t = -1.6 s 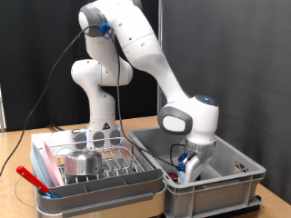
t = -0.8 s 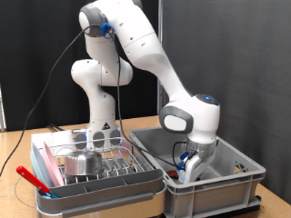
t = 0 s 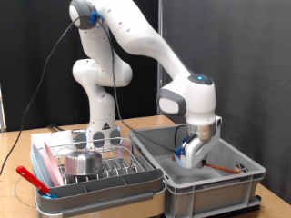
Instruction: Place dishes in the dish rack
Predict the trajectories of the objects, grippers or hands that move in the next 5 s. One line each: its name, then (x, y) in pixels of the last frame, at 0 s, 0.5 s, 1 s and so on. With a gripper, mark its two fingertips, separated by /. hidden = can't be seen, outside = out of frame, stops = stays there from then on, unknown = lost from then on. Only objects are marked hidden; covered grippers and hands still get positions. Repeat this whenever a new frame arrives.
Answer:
wooden spoon: (206, 165) (205, 145) (201, 133) (199, 123) (201, 112) (205, 103) (207, 98) (211, 91) (208, 90) (195, 92) (182, 92)
gripper: (198, 177)/(197, 178) (203, 159)/(202, 160) (203, 139)/(202, 140) (195, 131)/(194, 132) (194, 117)/(192, 118) (205, 108)/(203, 110) (205, 102)/(203, 103) (208, 92)/(206, 92) (212, 89)/(210, 90) (205, 89)/(203, 90) (185, 96)/(183, 96)

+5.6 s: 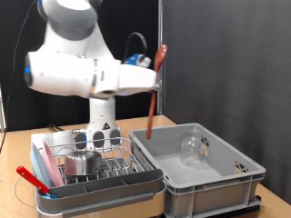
wooden spoon: (155, 90) (129, 103) (140, 129) (145, 140) (146, 151) (140, 159) (148, 167) (155, 173) stops
gripper: (178, 88)/(176, 88) (149, 90)/(148, 90) (133, 111)/(132, 111) (147, 133)/(145, 132) (152, 143)/(151, 142) (147, 154)/(146, 153) (140, 160)/(139, 159) (140, 161)/(136, 159) (146, 160)/(130, 153) (153, 140)/(134, 137) (160, 101)/(141, 107)

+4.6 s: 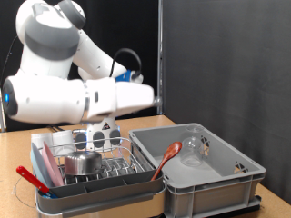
gripper: (154, 132)/(135, 131) (162, 95)/(142, 102) (166, 83)/(143, 92) (174, 83)/(147, 91) (185, 96)/(159, 101) (179, 97)/(153, 103) (179, 99)/(156, 102) (184, 112)/(161, 114) (191, 117)/(167, 120) (199, 120)/(176, 123) (201, 119)/(178, 122)

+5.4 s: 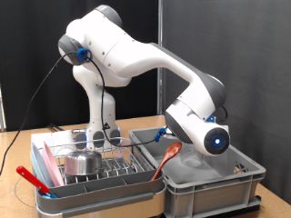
gripper: (200, 127)/(177, 126) (200, 135)/(178, 134) (201, 140)/(178, 139) (202, 137)/(180, 134) (200, 134)/(178, 130) (201, 136)/(179, 133) (201, 140)/(179, 137) (200, 140)/(178, 137) (198, 139)/(176, 136) (196, 137)/(174, 134) (195, 135)/(173, 133)

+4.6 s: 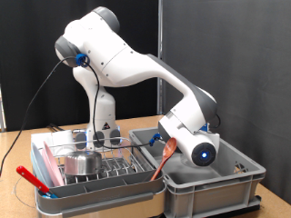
gripper: (196, 136)/(174, 134) (194, 135)/(173, 133) (193, 133)/(171, 131) (193, 134)/(172, 132) (195, 133)/(174, 131) (195, 134)/(174, 133) (192, 136)/(181, 135) (188, 136)/(187, 136) (187, 134)/(187, 134) (192, 135)/(181, 134) (203, 136)/(181, 134)

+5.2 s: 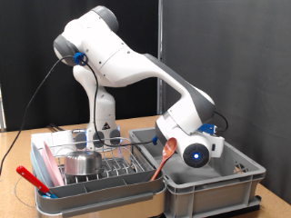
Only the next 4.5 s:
gripper: (205, 137)/(183, 134) (203, 138)/(181, 134) (201, 137)/(180, 133) (201, 136)/(179, 132) (199, 134)/(178, 131) (198, 134)/(178, 131) (192, 134)/(187, 133) (191, 135)/(191, 135) (193, 136)/(191, 135) (200, 136)/(183, 133)

